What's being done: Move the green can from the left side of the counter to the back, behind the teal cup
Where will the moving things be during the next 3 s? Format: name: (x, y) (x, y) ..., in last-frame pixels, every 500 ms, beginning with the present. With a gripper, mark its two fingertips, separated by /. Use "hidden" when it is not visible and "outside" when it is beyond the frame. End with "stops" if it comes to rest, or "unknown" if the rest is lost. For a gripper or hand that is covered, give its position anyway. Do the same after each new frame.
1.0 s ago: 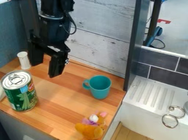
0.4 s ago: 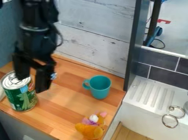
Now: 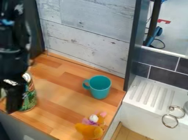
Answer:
green can: (20, 91) (20, 91) (20, 91) (38, 84) (61, 69) (70, 62) (70, 62)
black robot gripper: (0, 98)/(12, 112) (0, 104)/(2, 116) (0, 103)/(2, 115) (16, 92)/(26, 102) (42, 74)/(54, 82) (45, 65)/(58, 71) (29, 59)/(44, 67)

